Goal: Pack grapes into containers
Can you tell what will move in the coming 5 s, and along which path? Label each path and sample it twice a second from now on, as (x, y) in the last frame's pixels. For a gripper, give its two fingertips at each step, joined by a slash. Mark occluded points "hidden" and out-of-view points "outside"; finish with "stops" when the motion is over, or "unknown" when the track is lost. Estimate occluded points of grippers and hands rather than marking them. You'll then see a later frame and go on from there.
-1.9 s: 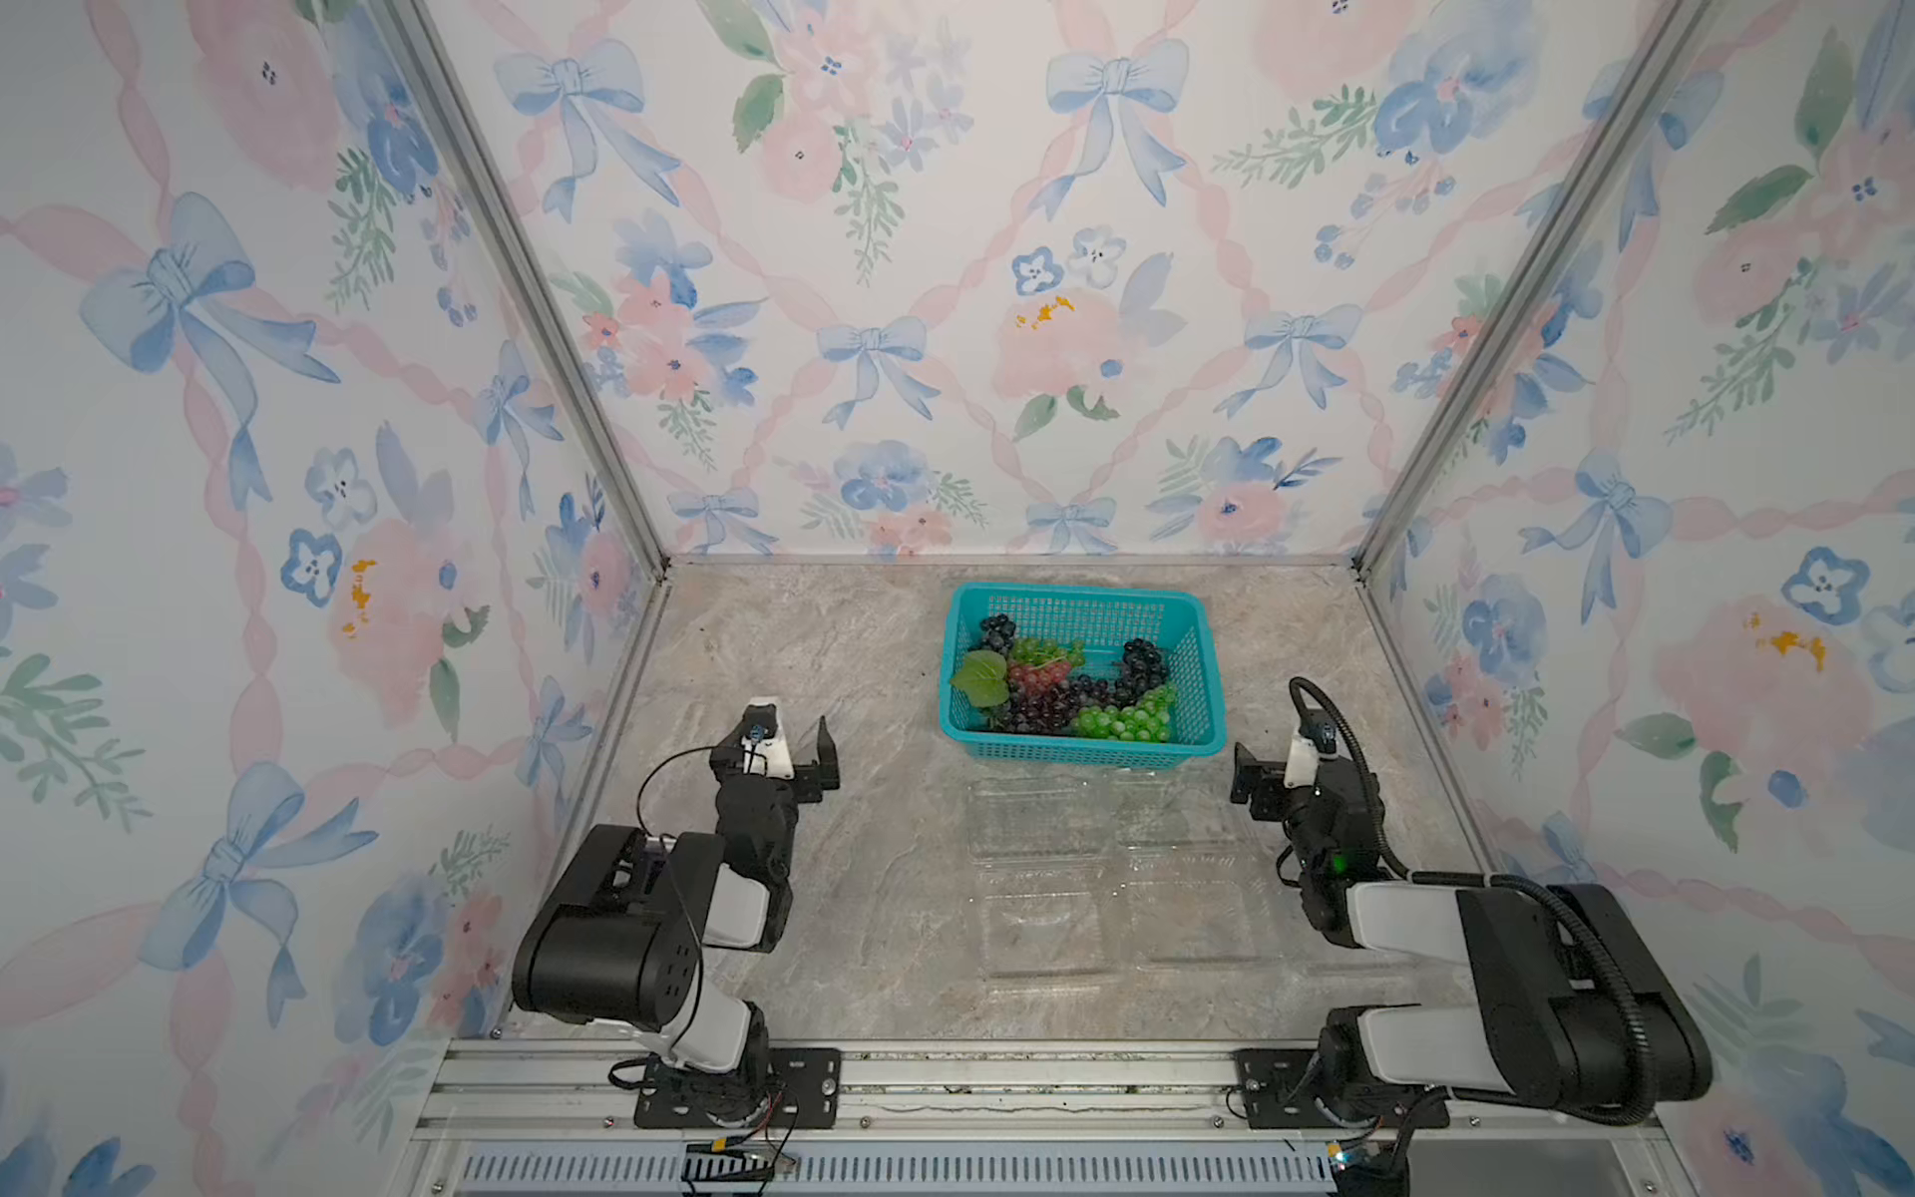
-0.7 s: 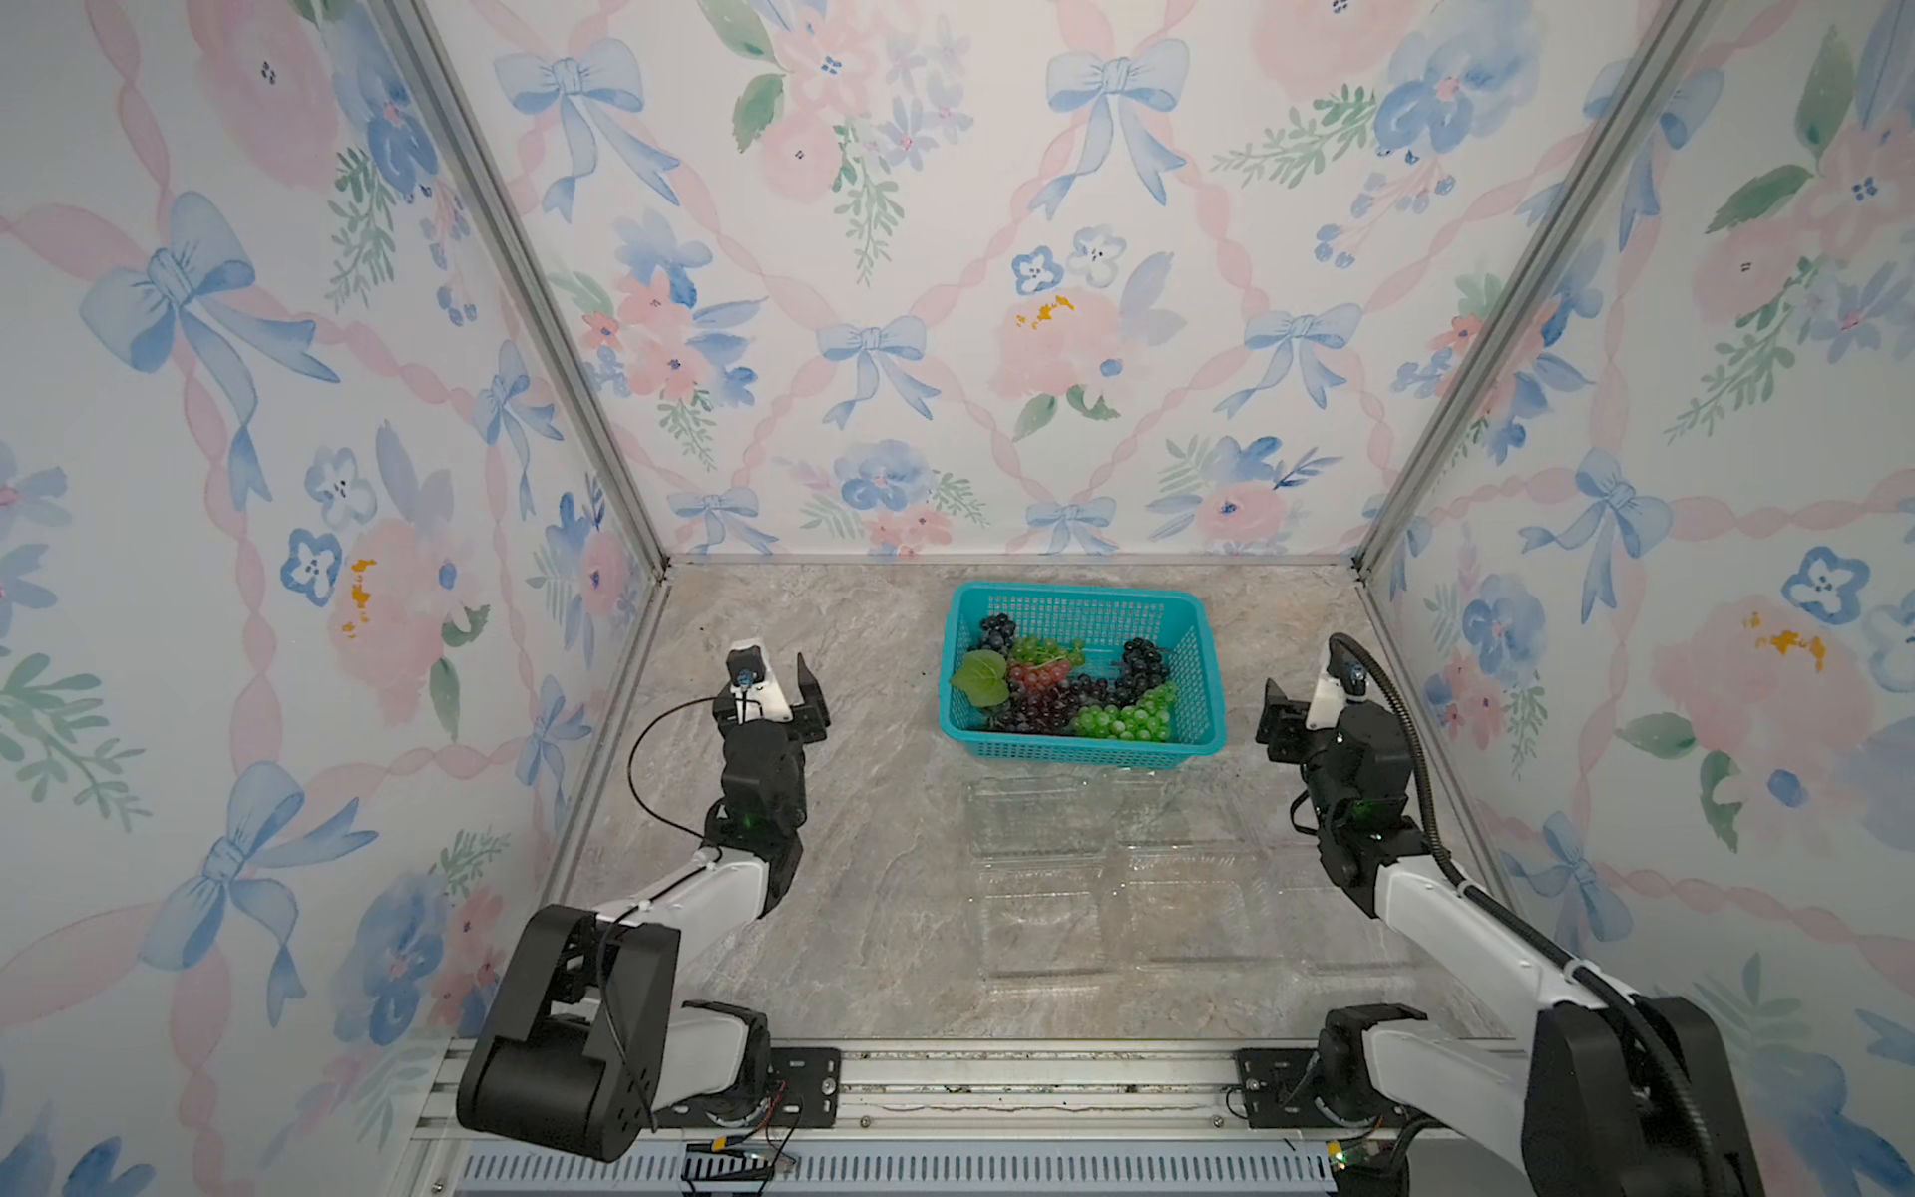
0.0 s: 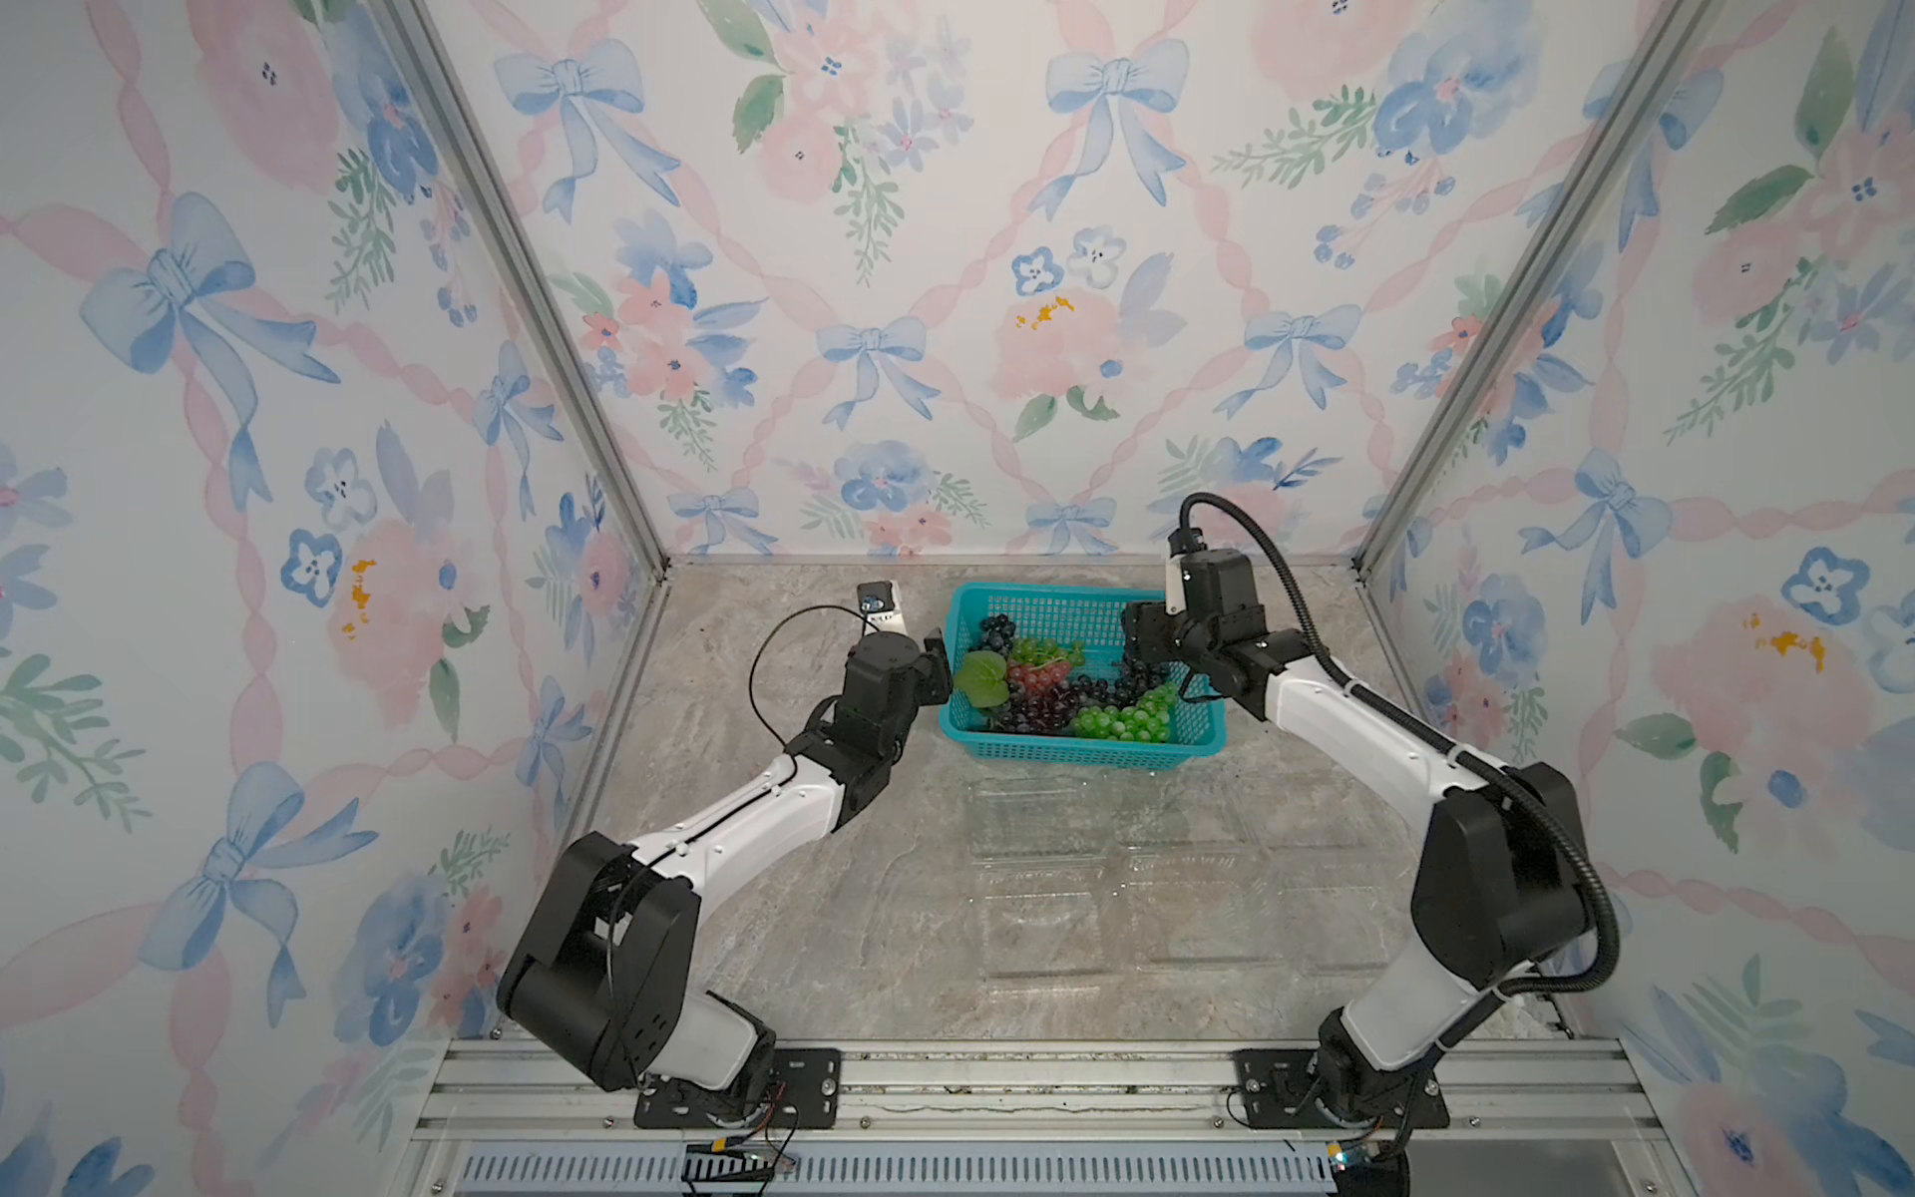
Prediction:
black grape bunch: (1134, 670) (1134, 670) (1133, 670) (1132, 670) (1131, 666) (1133, 644) (1122, 679) (1090, 797) (1061, 899) (1051, 915) (1057, 914)
robot's left gripper: (893, 637)/(939, 633) (905, 648)/(951, 644) (911, 652)/(956, 650) (912, 650)/(956, 649) (911, 650)/(956, 649) (907, 638)/(952, 636) (892, 632)/(941, 629) (874, 662)/(923, 659) (867, 674)/(916, 670) (866, 679)/(915, 675) (898, 757)/(936, 758)
robot's right gripper: (1123, 616)/(1179, 613) (1101, 640)/(1156, 644) (1108, 652)/(1162, 658) (1108, 657)/(1155, 663) (1121, 657)/(1130, 658) (1133, 602)/(1139, 603) (1118, 647)/(1126, 647) (1075, 810)/(1083, 805) (1047, 887)/(1059, 876) (1020, 915)/(1055, 886) (1020, 922)/(1066, 895)

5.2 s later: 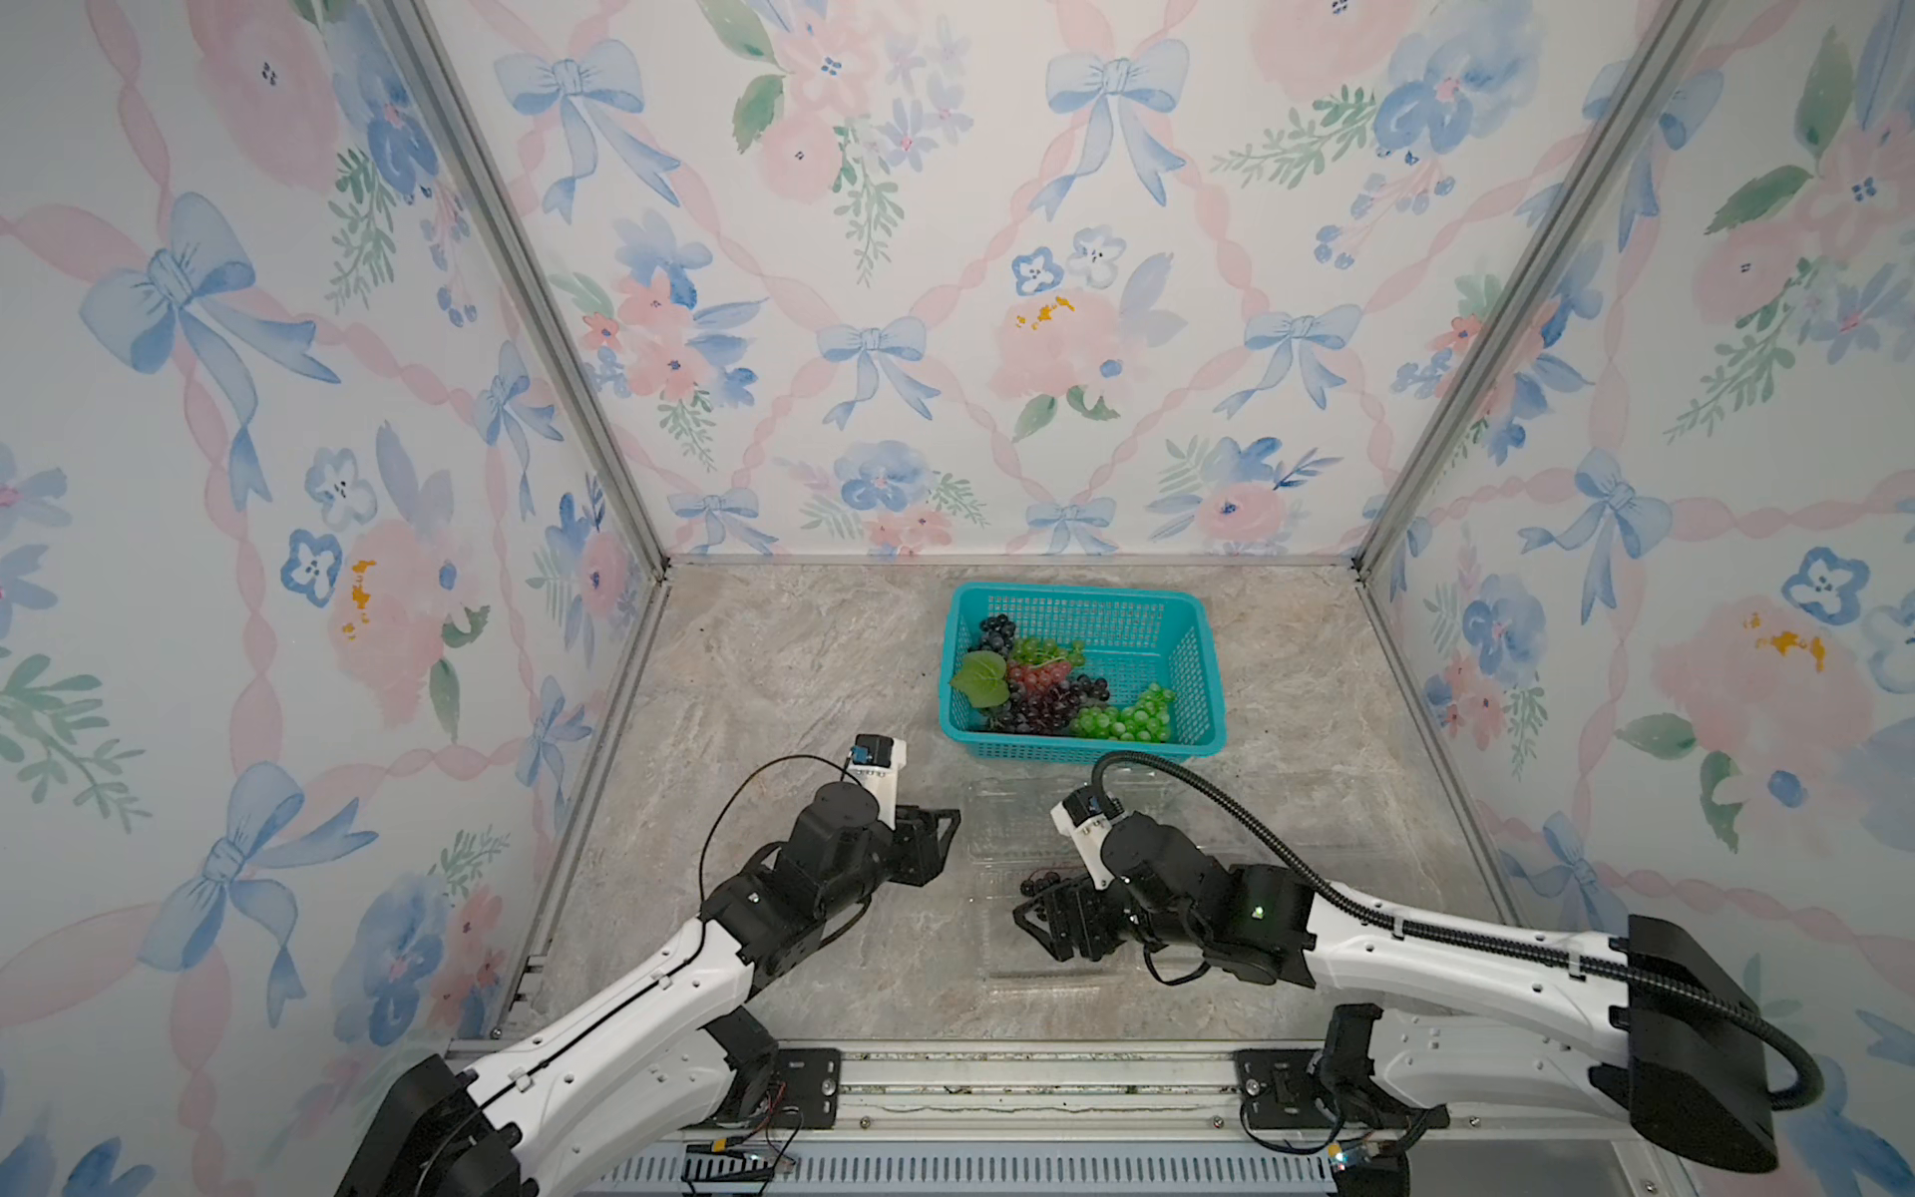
robot's left gripper: (921, 812)/(959, 816) (964, 858)/(1004, 866) (981, 879)/(1026, 889) (992, 876)/(1036, 877) (1002, 871)/(1046, 865) (1003, 874)/(1048, 863) (1020, 866)/(1065, 860) (1044, 875)/(1067, 874) (1045, 869)/(1062, 868) (1010, 848)/(1038, 846) (985, 701)/(1031, 693)
robot's right gripper: (1018, 914)/(1069, 891) (1010, 890)/(1063, 885) (1014, 882)/(1060, 884) (1012, 864)/(1047, 876) (1017, 849)/(1047, 867) (1018, 845)/(1049, 867) (1025, 828)/(1040, 850) (1026, 823)/(1041, 845) (1042, 833)/(1071, 856) (1060, 837)/(1107, 849) (1104, 659)/(1158, 670)

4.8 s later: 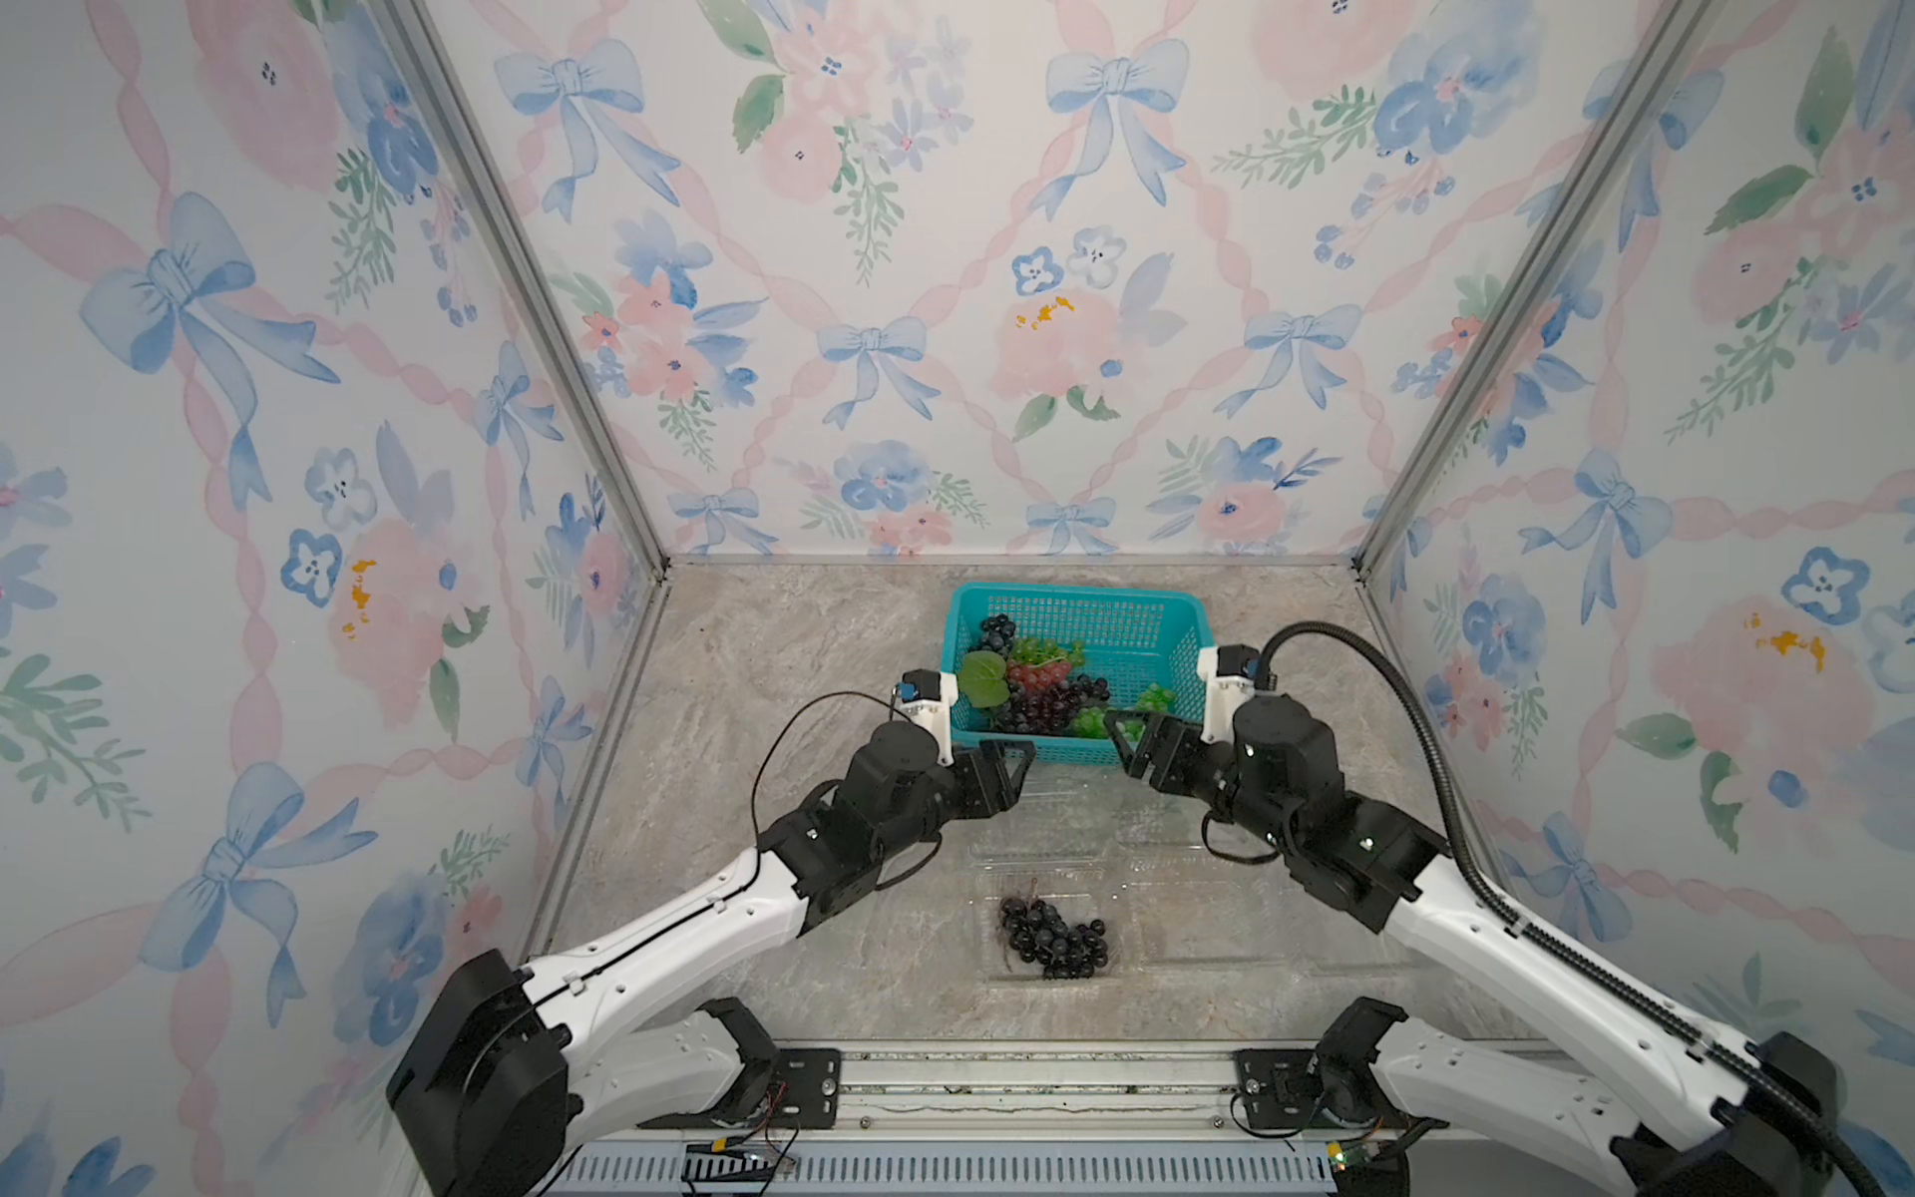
green grape bunch: (1125, 718) (1125, 718) (1125, 718) (1122, 718) (1116, 718) (1110, 715) (1110, 715) (1110, 713) (1122, 686) stops
robot's left gripper: (990, 754)/(1033, 749) (984, 670)/(1030, 660) (987, 683)/(1030, 674) (985, 676)/(1027, 667) (974, 664)/(1015, 654) (974, 662)/(1015, 651) (974, 662)/(1015, 651) (974, 662)/(1015, 651) (975, 660)/(1015, 649) (965, 640)/(1007, 629) (947, 624)/(990, 612)
robot's right gripper: (1109, 717)/(1158, 727) (1092, 653)/(1153, 661) (1114, 712)/(1184, 714) (1101, 716)/(1168, 728) (1091, 703)/(1147, 718) (1113, 682)/(1130, 687) (1113, 683)/(1128, 688) (1115, 687)/(1116, 687) (1122, 644)/(1124, 645) (1121, 632)/(1123, 633) (1112, 631)/(1114, 631)

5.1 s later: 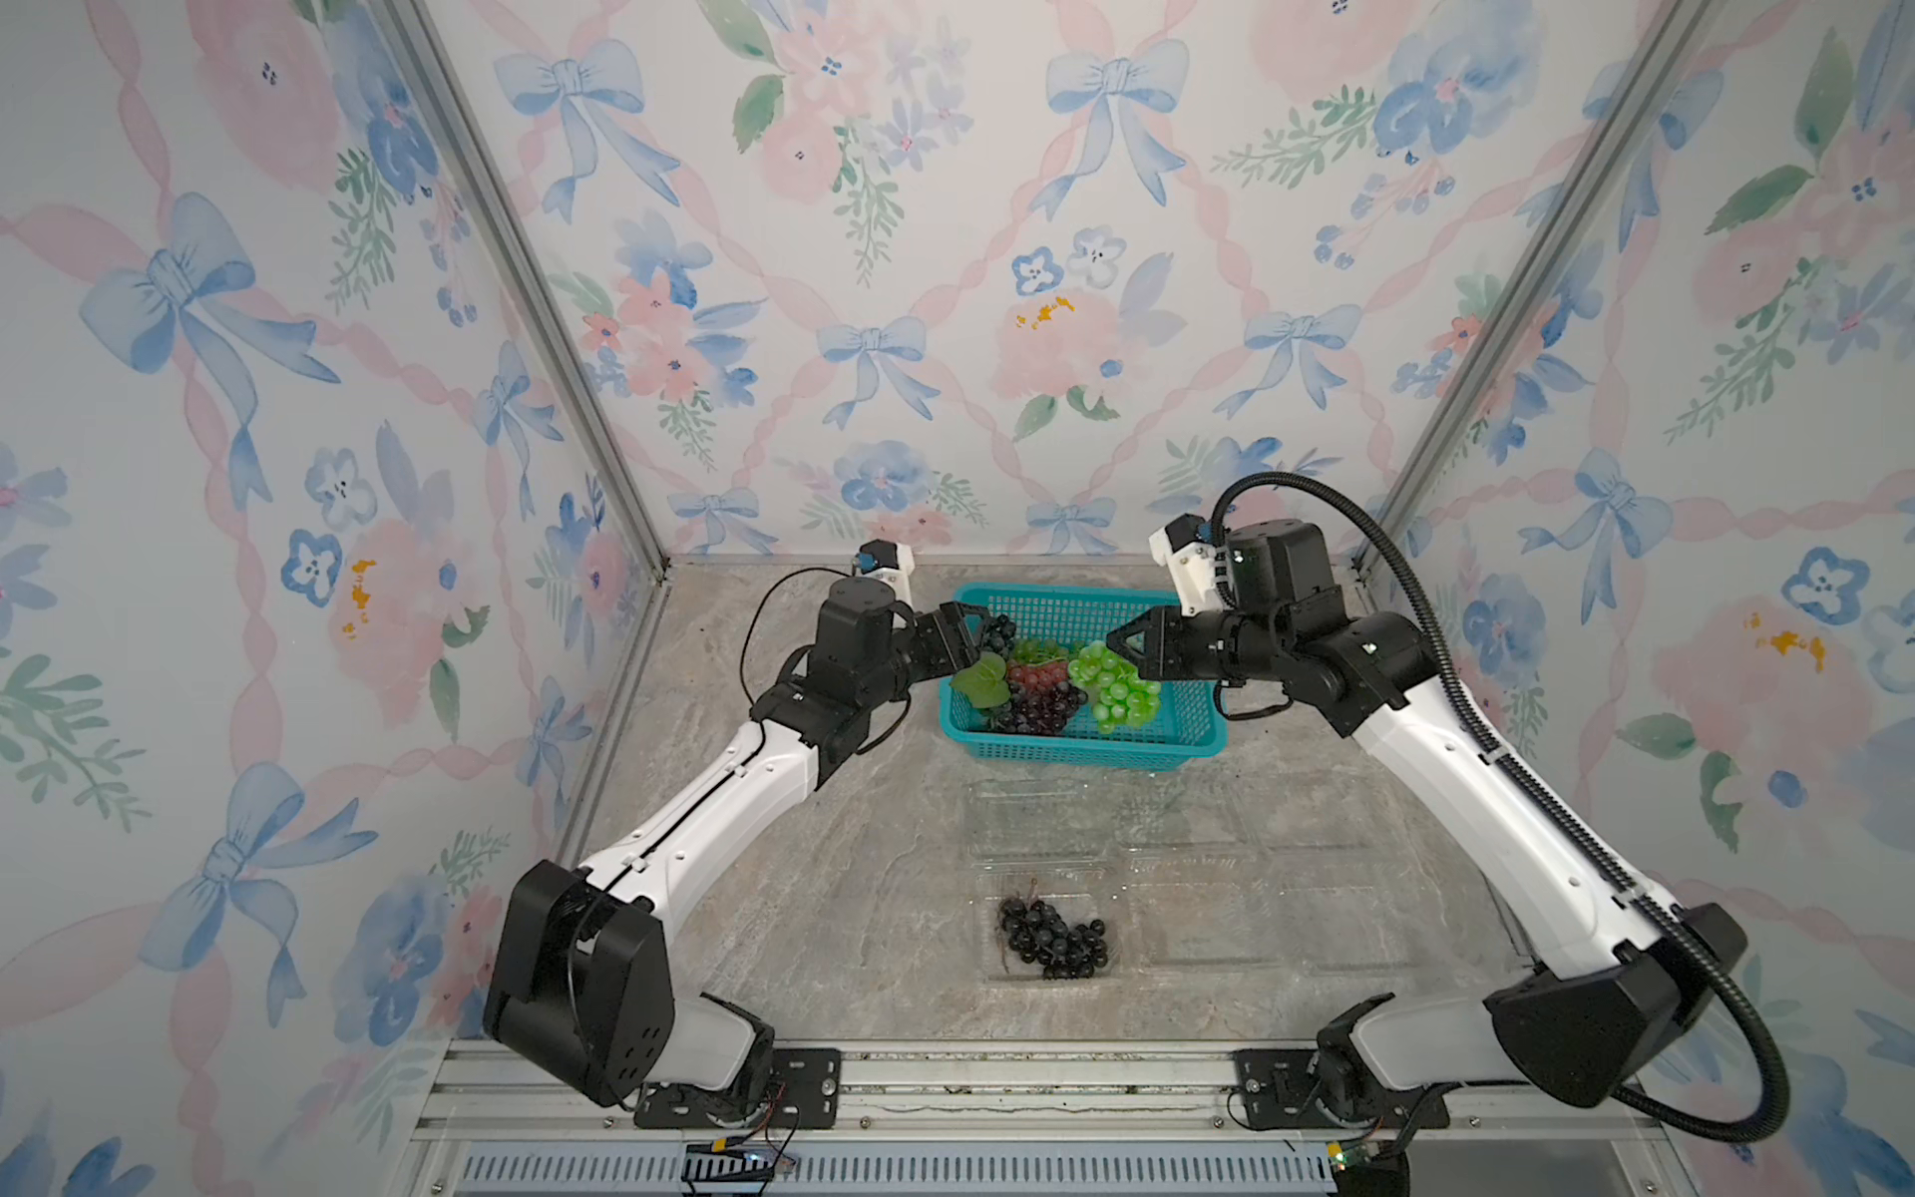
black grape bunch: (1053, 937) (1053, 937) (1053, 937) (1053, 937) (1053, 937) (1053, 937) (1053, 937) (1049, 937) (1034, 938) (1005, 928) (1005, 928)
green grape bunch: (1113, 685) (1093, 810) (1082, 876) (1055, 913) (1026, 914) (1026, 918) (1024, 916) (1017, 916) (1005, 914) (976, 904) (980, 899)
clear clamshell container: (1041, 874) (1041, 874) (1041, 874) (1041, 874) (1041, 874) (1041, 874) (1041, 874) (1037, 874) (1023, 873) (996, 865) (996, 865)
robot's left gripper: (943, 625)/(986, 613) (928, 643)/(971, 631) (928, 668)/(973, 659) (925, 684)/(971, 674) (922, 689)/(968, 679) (921, 689)/(967, 679) (923, 693)/(970, 683) (930, 700)/(976, 690) (925, 719)/(971, 710) (894, 710)/(941, 698) (885, 757)/(932, 747)
robot's right gripper: (1109, 640)/(1111, 640) (1089, 766)/(1090, 765) (1072, 848)/(1074, 847) (1041, 891)/(1043, 890) (989, 932)/(992, 930) (989, 924)/(1015, 905) (1045, 881)/(1052, 878) (1022, 911)/(1028, 909) (998, 909)/(1005, 907) (952, 901)/(973, 893) (987, 886)/(1017, 873)

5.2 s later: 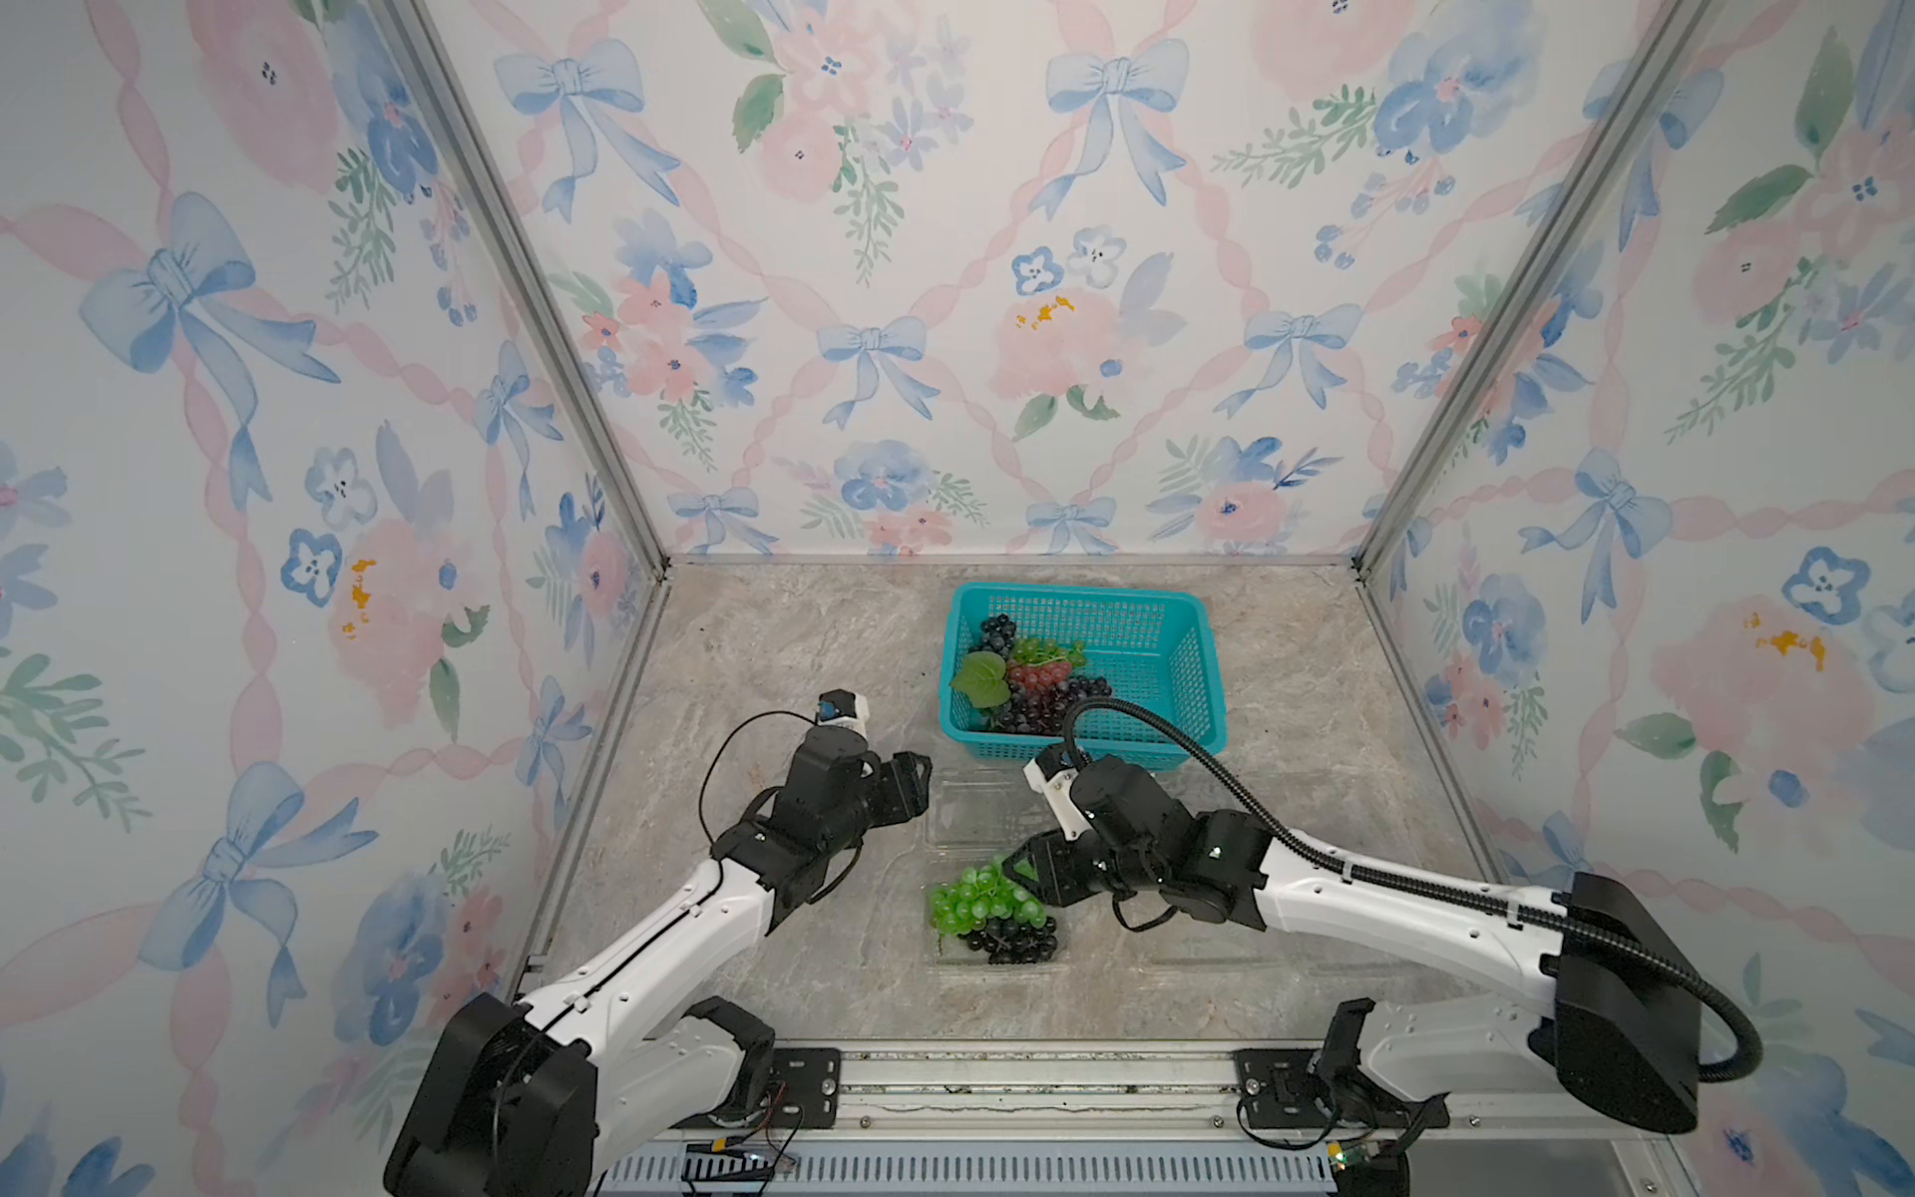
robot's left gripper: (882, 774)/(929, 764) (896, 805)/(941, 796) (900, 817)/(945, 808) (908, 829)/(957, 820) (922, 828)/(969, 820) (934, 829)/(978, 822) (936, 822)/(979, 815) (945, 793)/(986, 785) (977, 750)/(1019, 742) (951, 700)/(997, 695) (905, 767)/(955, 762)
robot's right gripper: (1006, 868)/(1030, 860) (1014, 877)/(1027, 871) (1008, 899)/(1047, 883) (1040, 853)/(1088, 852) (1027, 841)/(1075, 846) (1014, 821)/(1059, 830) (1008, 820)/(1053, 824) (1018, 807)/(1064, 809) (1039, 780)/(1083, 783) (1040, 791)/(1078, 790) (997, 883)/(1032, 863)

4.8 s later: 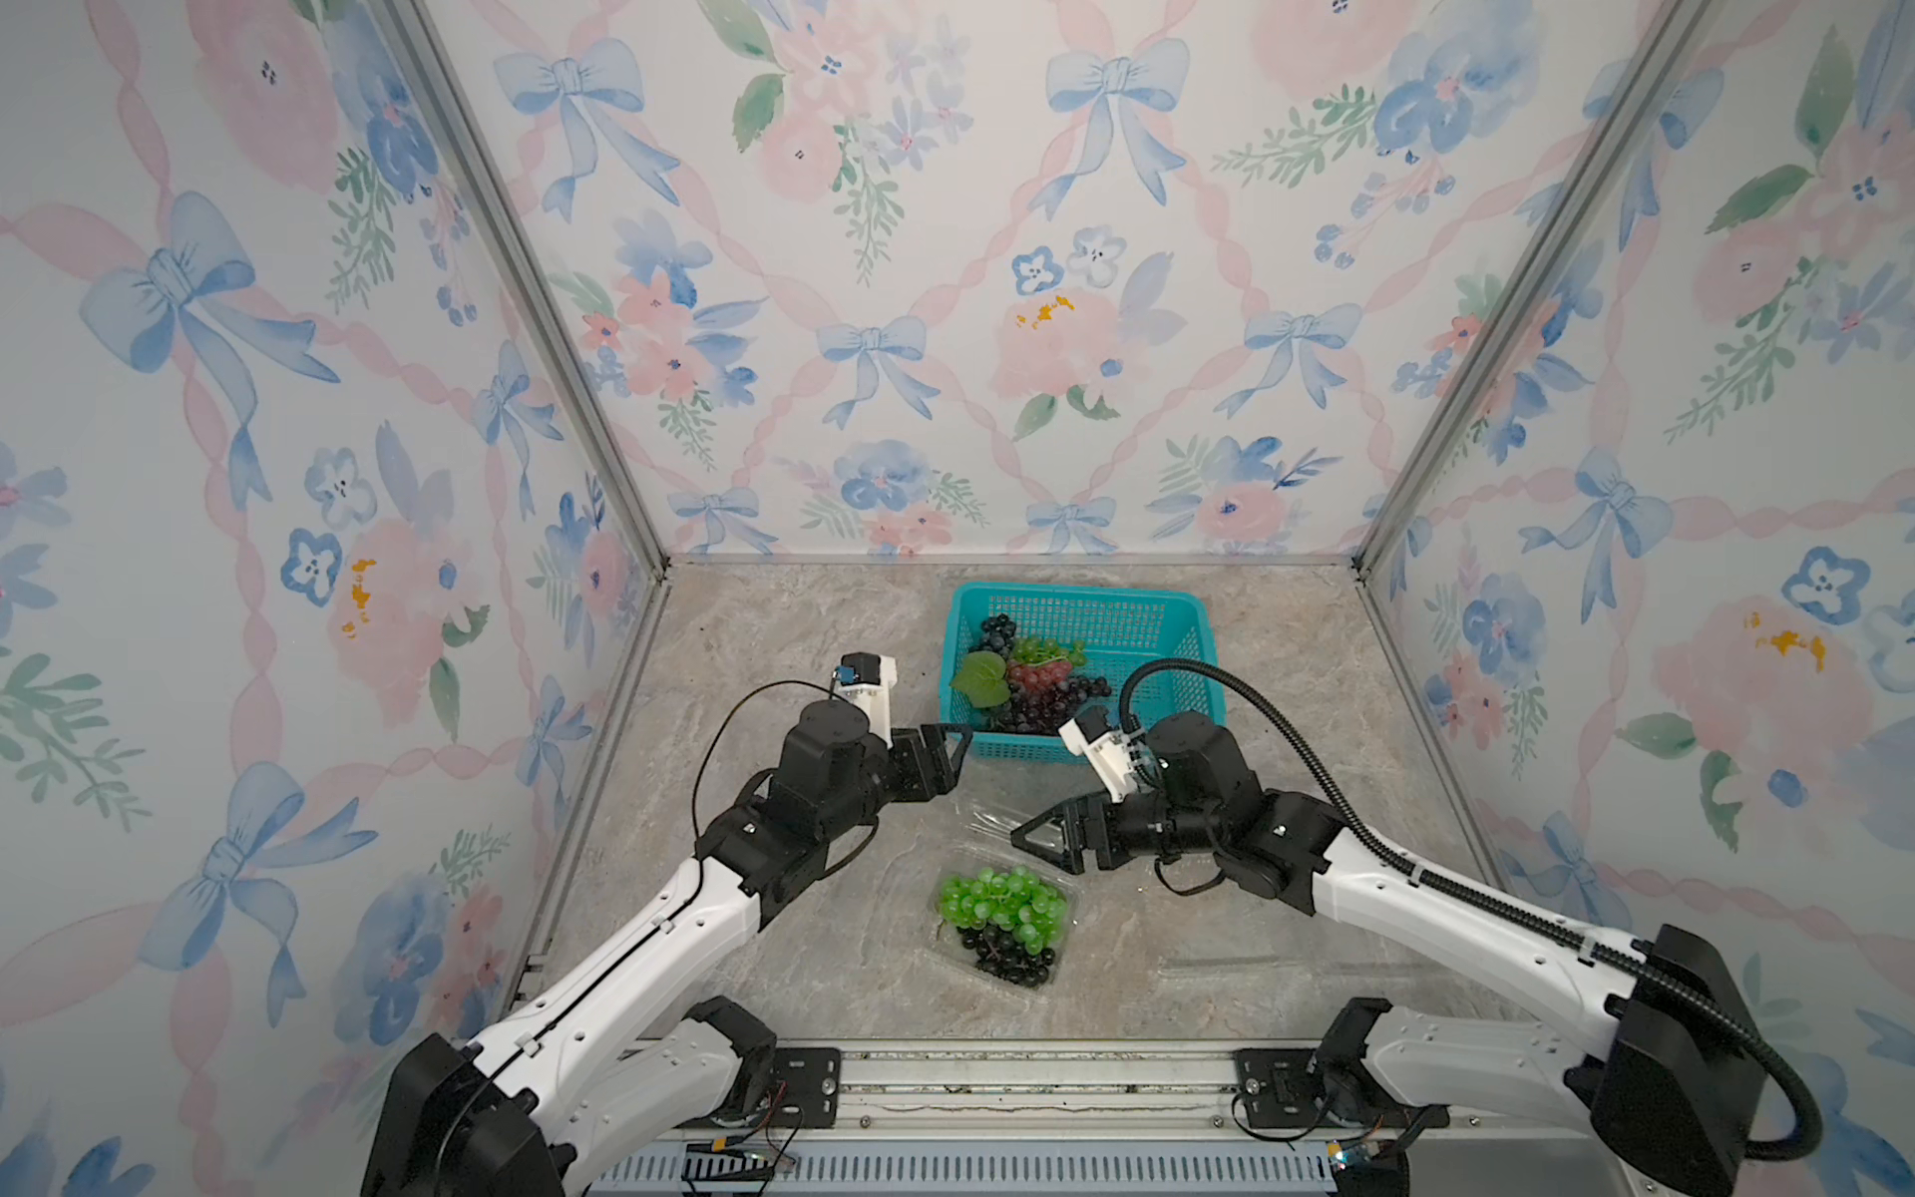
robot's left gripper: (921, 736)/(969, 732) (892, 819)/(937, 814) (897, 900)/(935, 889) (909, 925)/(946, 911) (932, 917)/(968, 900) (974, 877)/(1010, 862) (933, 853)/(968, 840) (922, 915)/(951, 903) stops
robot's right gripper: (1014, 839)/(1050, 826) (984, 924)/(1023, 897) (985, 933)/(1030, 902) (993, 919)/(1041, 892) (1003, 906)/(1052, 885) (1025, 901)/(1074, 883) (1027, 901)/(1078, 881) (998, 892)/(1049, 862) (977, 917)/(1025, 886) stops

